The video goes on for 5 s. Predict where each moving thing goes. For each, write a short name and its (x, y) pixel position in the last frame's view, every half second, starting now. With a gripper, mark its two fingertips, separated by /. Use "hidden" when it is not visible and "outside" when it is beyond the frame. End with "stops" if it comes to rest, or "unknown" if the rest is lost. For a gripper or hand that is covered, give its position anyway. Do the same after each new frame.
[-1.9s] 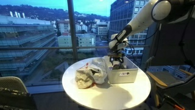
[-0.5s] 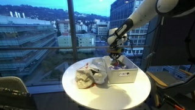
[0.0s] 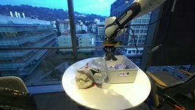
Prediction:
dark grey plush toy: (110, 57) (102, 60) (100, 66) (94, 69) (93, 70) (92, 71) hidden hidden hidden hidden hidden
gripper: (109, 56)/(109, 56) (102, 58)/(101, 58) (100, 67)/(100, 67) (92, 70)/(92, 70) (91, 68)/(90, 68) (93, 68)/(89, 69) (98, 63)/(90, 64) (108, 56)/(100, 56) (121, 59)/(113, 59) (122, 68)/(115, 68) (122, 73)/(114, 73)

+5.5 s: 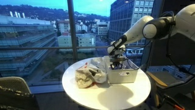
purple checkered cloth: (119, 70) (118, 69) (118, 66) (117, 61) (114, 53) (110, 45) (104, 40) (101, 41) (103, 48) (98, 54) (97, 59)
gripper: (120, 72)/(115, 72) (118, 68)/(118, 68) (118, 59)/(118, 59) (118, 49)/(118, 49) (117, 37)/(117, 37) (111, 26)/(110, 26) (104, 15)/(103, 15) (103, 15)/(103, 15) (104, 25)/(104, 25) (96, 35)/(95, 35) (101, 41)/(100, 41)

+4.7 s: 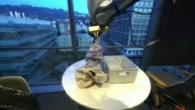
purple checkered cloth: (96, 57) (99, 60) (101, 63) (103, 65) (103, 66) (102, 67) (99, 68) (96, 69) stops
gripper: (96, 39)/(96, 39) (105, 42)/(105, 42) (109, 53)/(108, 54) (108, 61)/(107, 61) (106, 64)/(106, 64) (98, 66)/(98, 66) (87, 68)/(87, 68) (81, 66)/(81, 66) (88, 69)/(86, 69) (89, 63)/(84, 63) (99, 55)/(92, 57)

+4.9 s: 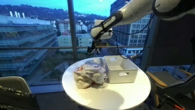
purple checkered cloth: (96, 69) (96, 69) (96, 69) (96, 70) (97, 70) (97, 70) (98, 71) (96, 70) (93, 69) (92, 69) (94, 72)
white and red plastic bag: (90, 74) (90, 74) (90, 74) (90, 75) (90, 75) (91, 75) (91, 74) (89, 73) (87, 71) (86, 71) (86, 73)
gripper: (97, 55)/(90, 56) (110, 61)/(103, 63) (108, 69)/(103, 71) (103, 72)/(97, 75) (99, 74)/(94, 76) (97, 76)/(94, 76) (98, 72)/(98, 72) (92, 66)/(92, 66) (82, 57)/(81, 57) (81, 50)/(81, 50) (87, 58)/(86, 58)

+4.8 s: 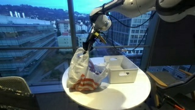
purple checkered cloth: (93, 71) (94, 74) (95, 74) (95, 75) (95, 75) (95, 75) (95, 75) (95, 75) (95, 75) (94, 75) (93, 73)
gripper: (85, 55)/(85, 55) (92, 60)/(88, 60) (97, 55)/(88, 54) (108, 52)/(99, 53) (116, 58)/(108, 61) (115, 61)/(107, 63) (114, 64)/(105, 68) (112, 66)/(104, 70) (110, 67)/(107, 69) (110, 66)/(109, 66) (111, 64)/(110, 65)

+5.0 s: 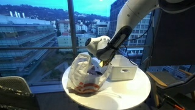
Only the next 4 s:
purple checkered cloth: (93, 73) (93, 73) (93, 73) (92, 73) (88, 68) (92, 66) (97, 65) (98, 65) (98, 65)
white and red plastic bag: (87, 75) (88, 75) (88, 75) (87, 75) (87, 72) (93, 69) (98, 68) (99, 68) (99, 66)
gripper: (111, 64)/(110, 65) (113, 63)/(109, 67) (111, 65)/(110, 66) (110, 63)/(110, 63) (106, 52)/(106, 52) (102, 40)/(102, 40) (104, 37)/(104, 38) (106, 43)/(103, 45) (110, 41)/(103, 46)

